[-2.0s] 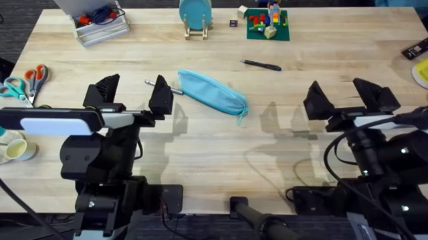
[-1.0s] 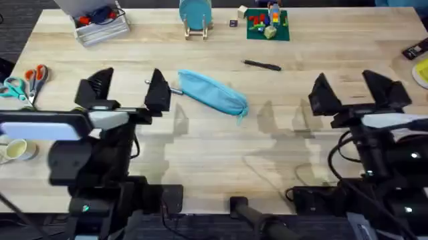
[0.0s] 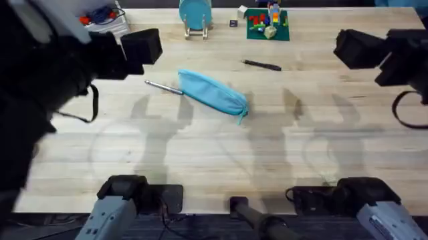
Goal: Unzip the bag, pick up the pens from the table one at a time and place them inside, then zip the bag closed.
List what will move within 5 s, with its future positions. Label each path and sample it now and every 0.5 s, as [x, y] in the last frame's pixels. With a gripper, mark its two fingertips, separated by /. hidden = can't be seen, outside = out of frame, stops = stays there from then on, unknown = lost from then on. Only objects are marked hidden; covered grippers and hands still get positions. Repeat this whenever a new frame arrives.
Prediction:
robot's left gripper: [100, 33]/[146, 33] [117, 46]/[157, 42] [126, 55]/[163, 51] [132, 48]/[169, 51] [147, 41]/[176, 56] [156, 33]/[175, 51] [173, 46]/[182, 67] [177, 56]/[181, 81] [180, 64]/[181, 89] [184, 63]/[185, 87] [185, 72]/[185, 74]
robot's right gripper: [345, 31]/[390, 31] [314, 53]/[349, 55] [309, 56]/[342, 59] [309, 56]/[342, 58] [309, 56]/[342, 58] [309, 56]/[342, 58] [309, 56]/[342, 58] [311, 56]/[345, 58] [313, 57]/[348, 60] [312, 67]/[346, 70] [312, 67]/[346, 70]

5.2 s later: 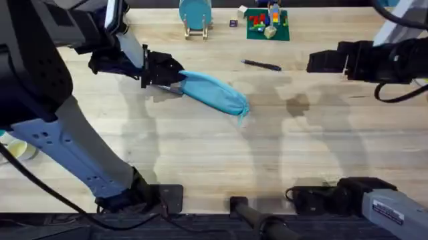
robot's right gripper: [312, 67]/[346, 70] [308, 64]/[339, 70] [281, 76]/[313, 78] [260, 89]/[295, 93] [261, 105]/[295, 113] [249, 109]/[281, 117] [236, 110]/[266, 113] [238, 105]/[265, 107] [232, 107]/[255, 107] [237, 109]/[245, 109] [242, 112]/[242, 112]

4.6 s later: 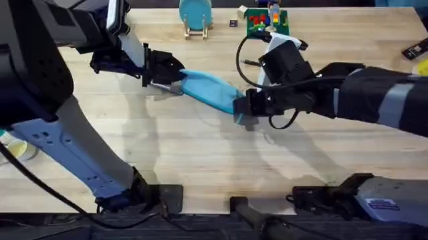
light blue zipper pouch: [214, 92] [214, 92] [214, 92] [214, 91] [214, 89] [215, 87] [214, 83] [212, 78] stops
robot's right gripper: [239, 110]/[244, 110] [242, 112]/[242, 112] [247, 114]/[247, 114] [247, 106]/[247, 106] [247, 96]/[247, 96] [246, 88]/[246, 88] [236, 73]/[236, 73] [223, 67]/[223, 67] [221, 66]/[221, 66] [207, 64]/[207, 64] [200, 65]/[200, 65]

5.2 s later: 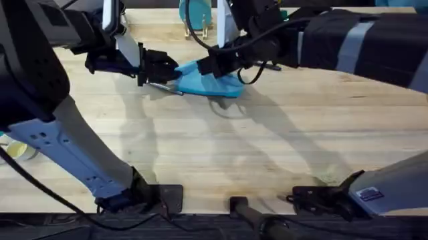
silver pen: [164, 87] [161, 93] [159, 96] stops
robot's right gripper: [201, 68]/[201, 68] [205, 59]/[205, 59] [198, 63]/[209, 59] [202, 67]/[228, 58] [220, 47]/[250, 38] [231, 33]/[267, 26] [235, 39]/[270, 29] [230, 28]/[266, 22] [212, 36]/[245, 30] [208, 48]/[236, 45] [207, 50]/[227, 47]

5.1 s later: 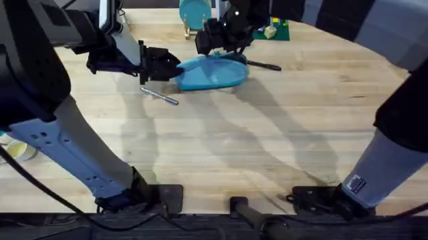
robot's right gripper: [208, 51]/[226, 49] [214, 52]/[218, 51] [215, 49]/[215, 49] [203, 42]/[203, 42] [212, 42]/[212, 42] [215, 43]/[215, 43] [235, 35]/[235, 35] [221, 39]/[242, 30] [208, 41]/[239, 25] [204, 40]/[232, 27] [203, 53]/[229, 43]

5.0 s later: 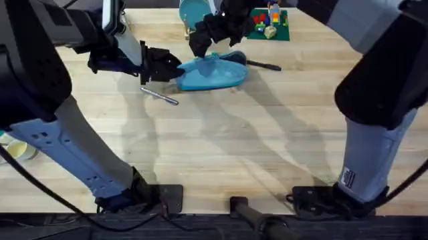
robot's right gripper: [203, 53]/[229, 43] [204, 52]/[228, 49] [212, 55]/[221, 53] [216, 54]/[217, 54] [216, 52]/[216, 52] [206, 52]/[206, 52] [193, 51]/[193, 51] [188, 55]/[188, 55] [182, 57]/[182, 57] [177, 60]/[178, 60] [179, 62]/[180, 62]

